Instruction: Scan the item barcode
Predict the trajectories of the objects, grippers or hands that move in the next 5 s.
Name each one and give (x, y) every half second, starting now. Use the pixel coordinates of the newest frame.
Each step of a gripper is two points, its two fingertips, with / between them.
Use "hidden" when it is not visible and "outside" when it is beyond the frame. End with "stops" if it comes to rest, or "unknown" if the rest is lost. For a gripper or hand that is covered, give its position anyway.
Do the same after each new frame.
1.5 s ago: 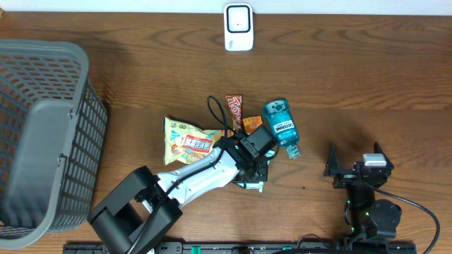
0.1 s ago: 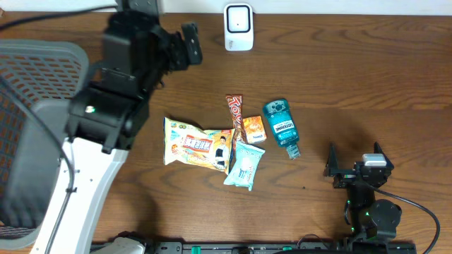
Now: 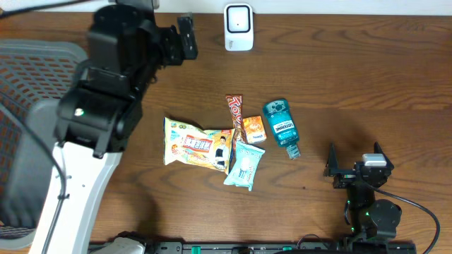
robot's left gripper: (141, 18)/(189, 17) (76, 7)/(143, 17) (73, 81)/(137, 92) (54, 133)/(119, 142) (36, 130)/(102, 143) (49, 150)/(110, 162) (41, 144)/(103, 153) (24, 181)/(87, 178) (17, 177)/(69, 160) (51, 153)/(101, 145) (86, 136)/(132, 138)
robot's right gripper: (333, 144)/(373, 144) (333, 144)/(373, 144) (333, 144)/(373, 143) (333, 144)/(373, 144) (333, 144)/(373, 144) (333, 144)/(373, 143) (333, 144)/(373, 143) (325, 143)/(356, 144) (311, 148)/(339, 152) (298, 129)/(328, 132) (284, 122)/(316, 119)

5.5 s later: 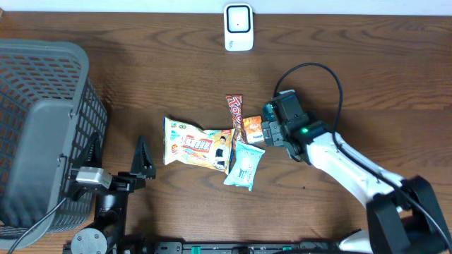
blue mouthwash bottle: (282, 127) (282, 127) (281, 130) (279, 136) (276, 140) (271, 139) (266, 139) (271, 140) (278, 142) stops
small orange tissue pack: (254, 129) (254, 129) (254, 129) (254, 129) (253, 129) (249, 130) (245, 130) stops
red candy bar: (237, 122) (237, 122) (237, 122) (237, 122) (235, 122) (231, 123) (227, 124) stops
robot's left gripper: (97, 133)/(139, 135) (99, 134)/(141, 135) (99, 134)/(141, 135) (99, 134)/(141, 135) (102, 135)/(143, 136) (104, 136)/(144, 137) (105, 137)/(145, 137) (110, 138)/(149, 139) stops
robot's right gripper: (269, 127)/(302, 120) (268, 123)/(296, 115) (283, 123)/(294, 119) (271, 135)/(278, 132) (271, 135)/(280, 132) (264, 132)/(271, 130) (259, 134)/(264, 133) (265, 135)/(271, 134) (274, 134)/(280, 132) (273, 130)/(283, 129) (271, 126)/(281, 125)

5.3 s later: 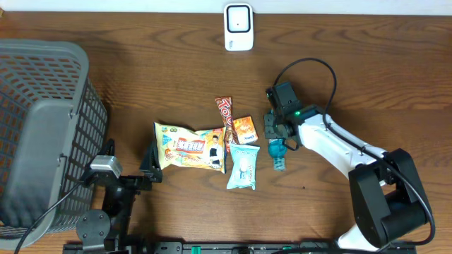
blue mouthwash bottle: (276, 139) (274, 139) (268, 141) (246, 157) (239, 160) (245, 157) (251, 121) (254, 77) (253, 40) (254, 28) (315, 79)
robot's left gripper: (113, 139)/(151, 140) (114, 141)/(151, 141) (115, 147)/(150, 144) (119, 149)/(153, 146) stops
robot's right gripper: (271, 127)/(279, 127) (268, 128)/(274, 128) (261, 130)/(267, 129) (241, 150)/(243, 146) (234, 155)/(235, 151) (240, 151)/(240, 147) (245, 118)/(248, 113) (244, 71)/(249, 67) (243, 16)/(247, 12) (251, 15)/(252, 15) (303, 45)/(323, 32)

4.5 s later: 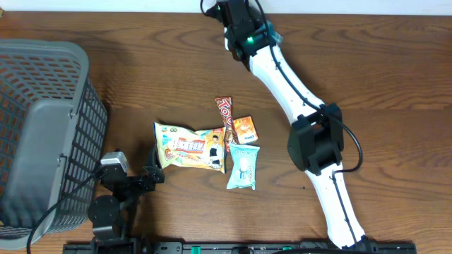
blue mouthwash bottle: (254, 28) (315, 79) (320, 83) (320, 83) (321, 84) (318, 86) (314, 87) (313, 87) (318, 88) (345, 93) (371, 98)
robot's right gripper: (251, 15)/(252, 15) (303, 45)/(323, 32) (299, 66)/(329, 78) (302, 75)/(321, 97) (311, 84)/(321, 93) (347, 101)/(356, 107) (327, 71)/(353, 87) (288, 77)/(317, 88) (293, 85)/(319, 94) (303, 88)/(320, 94) (367, 102)/(384, 111)

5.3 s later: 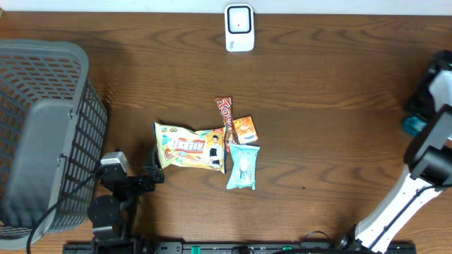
small orange tissue pack: (245, 130) (245, 130) (245, 130) (244, 130) (243, 130) (242, 131) (243, 131) (250, 131) (257, 130) stops
robot's right gripper: (421, 116)/(439, 127) outside (384, 46)/(414, 69) (257, 92)/(293, 96) (233, 115)/(269, 110) (237, 121)/(270, 119) (246, 117)/(256, 118) (242, 120)/(242, 120) (269, 110)/(269, 110) (264, 121)/(279, 127) (257, 136)/(264, 152)

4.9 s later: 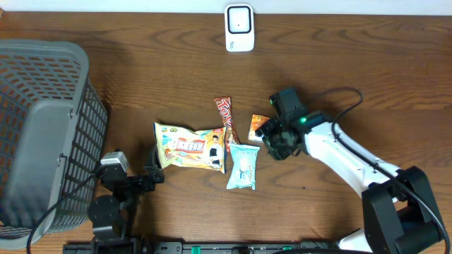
small orange tissue pack: (259, 128) (259, 128) (259, 128) (258, 128) (251, 129) (245, 149) (242, 152) (243, 121) (249, 57) (251, 9) (235, 13)
robot's right gripper: (258, 135)/(268, 149) (258, 127)/(263, 143) (257, 126)/(260, 143) (255, 134)/(256, 138) (256, 132)/(256, 132) (248, 159)/(248, 159) (251, 178)/(251, 178) (246, 127)/(246, 127) (275, 54)/(275, 54) (257, 12)/(257, 12) (244, 19)/(244, 19)

